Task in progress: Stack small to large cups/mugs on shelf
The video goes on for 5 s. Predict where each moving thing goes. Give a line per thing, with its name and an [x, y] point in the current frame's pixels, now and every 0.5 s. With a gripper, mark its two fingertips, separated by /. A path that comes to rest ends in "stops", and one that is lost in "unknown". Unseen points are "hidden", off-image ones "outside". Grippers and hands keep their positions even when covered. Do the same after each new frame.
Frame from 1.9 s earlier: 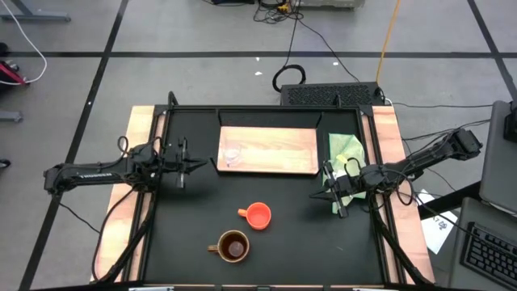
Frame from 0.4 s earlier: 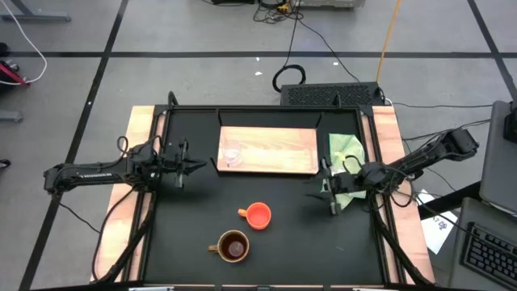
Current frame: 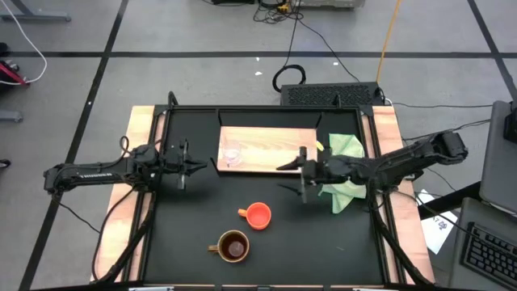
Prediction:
small orange cup: [258, 216] [258, 216] [258, 216] [258, 216] [258, 216] [258, 216] [268, 214] [277, 214] [286, 218] [291, 223] [287, 226]
right gripper: [276, 169]/[278, 184] [267, 184]/[270, 199] [258, 205]/[262, 221] [260, 205]/[267, 217] [262, 205]/[270, 214] [263, 206]/[271, 212] [271, 208]/[278, 210] [280, 210]/[286, 209] [288, 214]/[295, 212] [292, 218]/[299, 216] [289, 221]/[295, 220]

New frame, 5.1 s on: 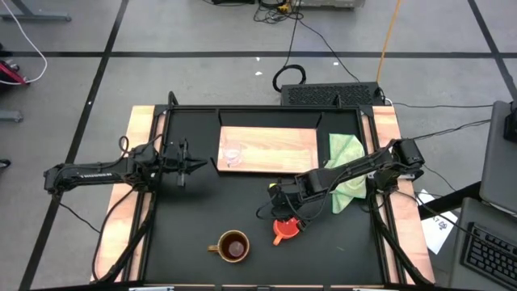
right gripper: [288, 222]/[294, 221] [287, 222]/[296, 221] [282, 216]/[300, 218] [284, 212]/[302, 216] [285, 217]/[301, 221] [285, 219]/[300, 222] [286, 219]/[299, 221] [287, 219]/[299, 221] [288, 220]/[298, 222] [292, 221]/[299, 222] [295, 221]/[301, 221]

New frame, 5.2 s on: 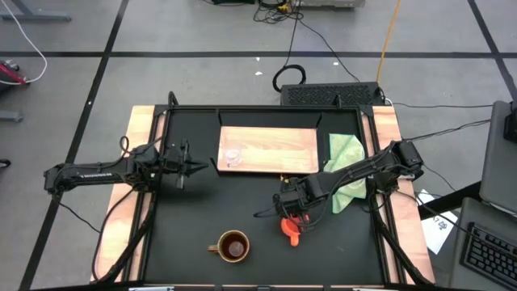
small orange cup: [292, 226] [291, 221] [280, 210] [280, 178] [271, 155] stops
right gripper: [296, 221]/[301, 220] [294, 217]/[300, 217] [285, 206]/[291, 206] [284, 174]/[290, 175] [276, 151]/[283, 151] [276, 149]/[283, 148] [277, 149]/[284, 148] [278, 151]/[284, 150] [277, 150]/[284, 150] [272, 150]/[284, 149] [271, 147]/[285, 147]

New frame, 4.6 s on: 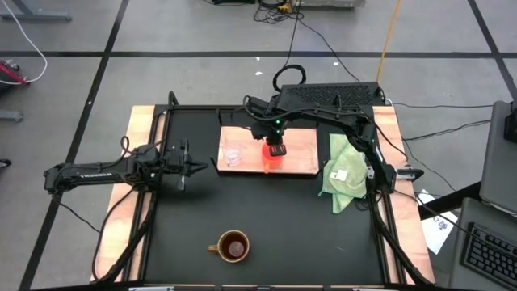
left gripper: [208, 165]/[208, 167] [208, 165]/[208, 167] [208, 165]/[208, 167] [208, 165]/[208, 167] [207, 170]/[207, 171] [206, 174]/[206, 176] [204, 187]/[204, 188] [195, 211]/[194, 213] [195, 238]/[193, 240] [205, 246]/[198, 252] [215, 254]/[203, 264]
right gripper: [271, 150]/[284, 149] [271, 146]/[285, 146] [287, 167]/[303, 170] [307, 213]/[322, 215] [310, 207]/[319, 209] [312, 202]/[316, 204] [316, 197]/[317, 199] stops

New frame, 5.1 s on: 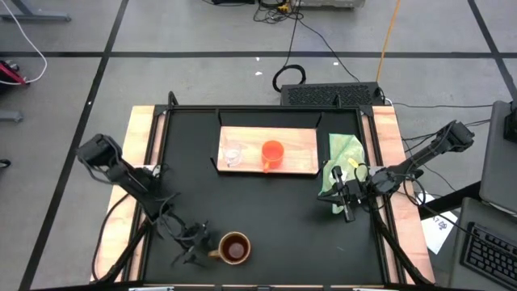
brown ceramic mug: [233, 248] [235, 253] [235, 251] [235, 251] [235, 251] [235, 251] [235, 251] [235, 251] [236, 250] [243, 244] [254, 233]
left gripper: [217, 255]/[204, 267] [218, 264]/[203, 276] [213, 260]/[198, 272] [216, 238]/[203, 250] [232, 224]/[219, 234] [236, 229]/[224, 234] [237, 232]/[226, 235] [239, 237]/[227, 238] [237, 239]/[229, 233] [244, 232]/[237, 227] [252, 223]/[245, 218]

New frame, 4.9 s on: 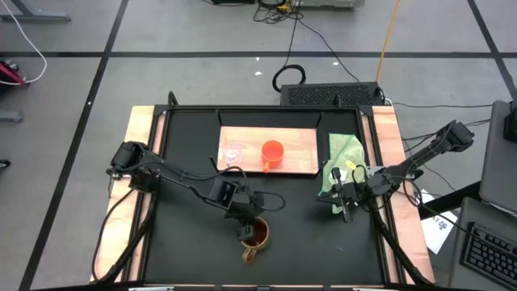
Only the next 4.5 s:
brown ceramic mug: [254, 235] [250, 224] [249, 216] [251, 215] stops
left gripper: [253, 226]/[246, 220] [249, 214]/[242, 209] [249, 208]/[239, 204] [250, 207]/[238, 204] [249, 205]/[237, 202] [248, 203]/[237, 200] [249, 202]/[240, 199] [249, 203]/[240, 200] [248, 202]/[243, 199] [250, 204]/[246, 200]

